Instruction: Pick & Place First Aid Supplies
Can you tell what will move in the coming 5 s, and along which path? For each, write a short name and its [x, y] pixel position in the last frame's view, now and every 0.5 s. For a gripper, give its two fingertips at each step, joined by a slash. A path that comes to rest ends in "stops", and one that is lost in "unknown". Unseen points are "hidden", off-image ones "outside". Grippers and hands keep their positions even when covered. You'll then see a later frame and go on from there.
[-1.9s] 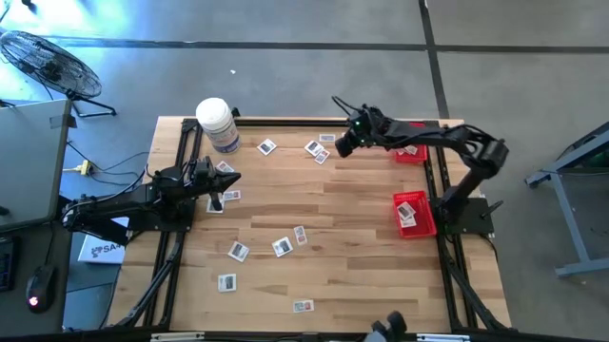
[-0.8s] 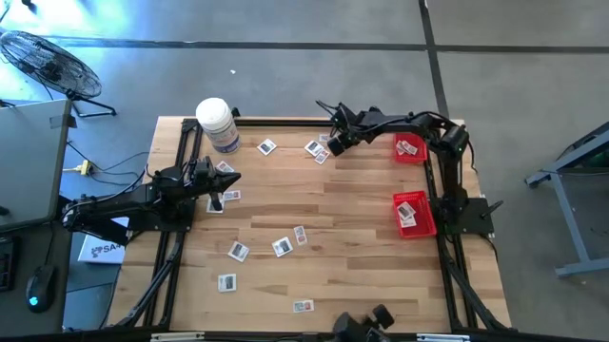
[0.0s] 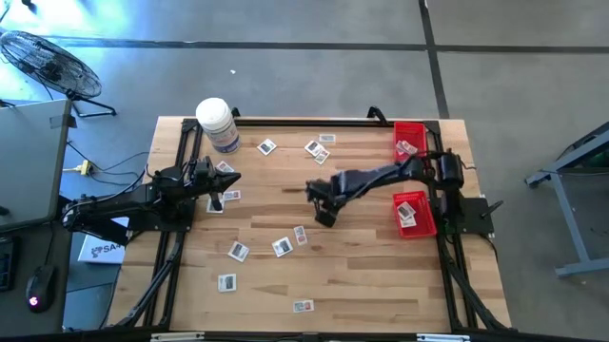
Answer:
robot's right gripper: [331, 212]/[333, 207] [331, 235]/[332, 230] [327, 237]/[329, 232] [325, 238]/[326, 232] [327, 234]/[329, 230] [329, 229]/[329, 228] [327, 225]/[327, 224] [325, 232]/[327, 226] [326, 231]/[329, 225] [330, 230]/[333, 225] [332, 229]/[332, 229]

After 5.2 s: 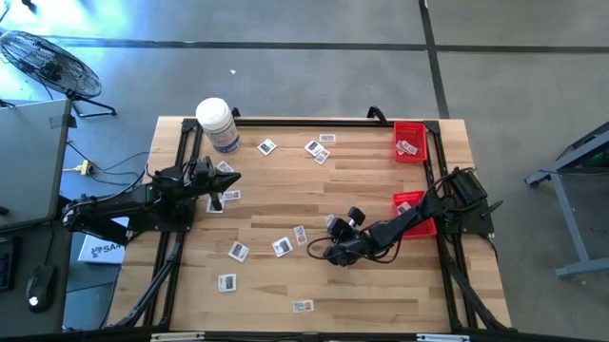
small white sachet: [332, 222] [329, 221] hidden hidden hidden hidden hidden [326, 210] stops
robot's right gripper: [332, 229]/[332, 229] [328, 228]/[329, 227] [321, 224]/[323, 218] [320, 225]/[323, 218] [322, 223]/[325, 219] [324, 222]/[324, 222] [323, 220]/[324, 219] [324, 217]/[326, 212] stops

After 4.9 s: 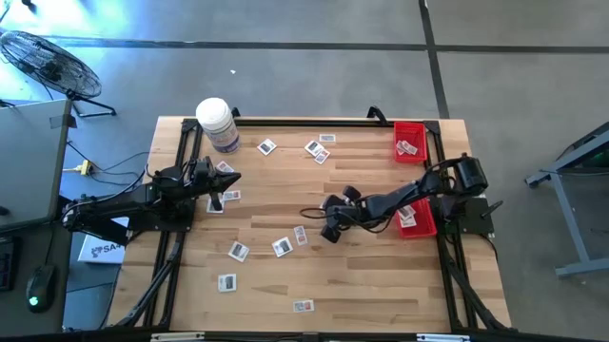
small white sachet: [326, 209] hidden hidden hidden hidden [406, 143] hidden [406, 142] stops
robot's right gripper: [326, 215]/[328, 211] [326, 214]/[326, 213] [353, 182]/[353, 182] [401, 141]/[402, 141] [405, 143]/[407, 142] [395, 134]/[401, 131] [336, 148]/[340, 144] [320, 166]/[322, 161] stops

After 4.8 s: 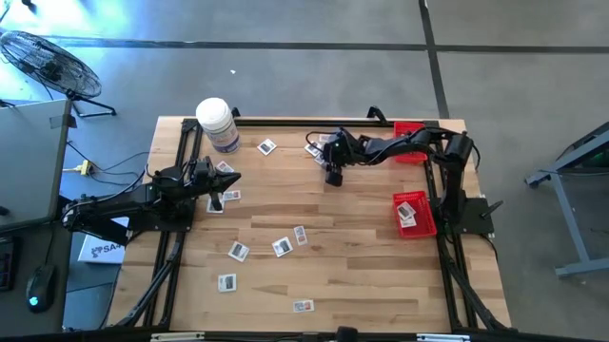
small white sachet: [322, 156] [321, 159] [321, 161] [318, 181] [315, 197] [314, 205] [312, 211] [308, 209] [304, 210] [304, 210] hidden
robot's right gripper: [321, 169]/[322, 160] [318, 165]/[321, 158] [320, 158]/[325, 151] [320, 189]/[322, 181] [311, 208]/[311, 197] [312, 220]/[311, 209] [310, 218]/[309, 210] [307, 220]/[306, 212] [308, 217]/[307, 212] [306, 213]/[306, 213] [314, 187]/[314, 187]

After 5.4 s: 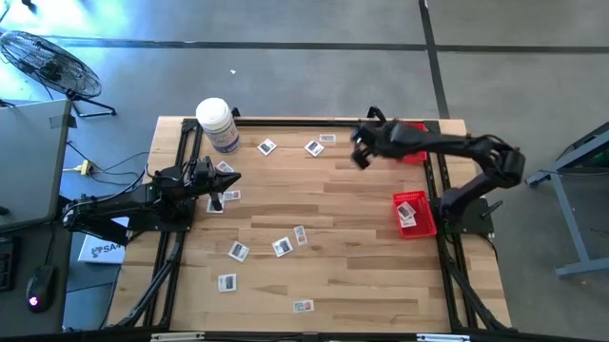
robot's right gripper: [372, 143]/[372, 143] [405, 145]/[405, 145] [399, 148]/[405, 145] [358, 172]/[362, 167] [316, 238]/[315, 230] [306, 249]/[304, 242] [307, 247]/[305, 241] [305, 246]/[303, 239] [303, 248]/[301, 241] [303, 245]/[302, 240] [302, 242]/[302, 241]

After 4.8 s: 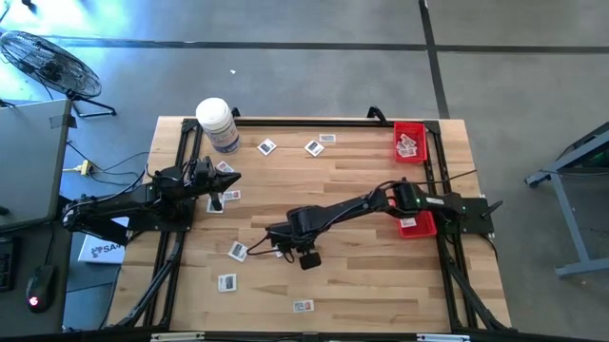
small white sachet: hidden hidden hidden hidden hidden [301, 234] hidden hidden hidden hidden [405, 149]
robot's right gripper: [301, 242]/[301, 241] [302, 241]/[301, 240] [300, 240]/[299, 233] [294, 232]/[297, 224] [293, 232]/[297, 225] [298, 230]/[302, 224] [300, 227]/[301, 226] [303, 224]/[303, 223] [335, 188]/[335, 188] [375, 164]/[375, 164] [407, 135]/[407, 135]

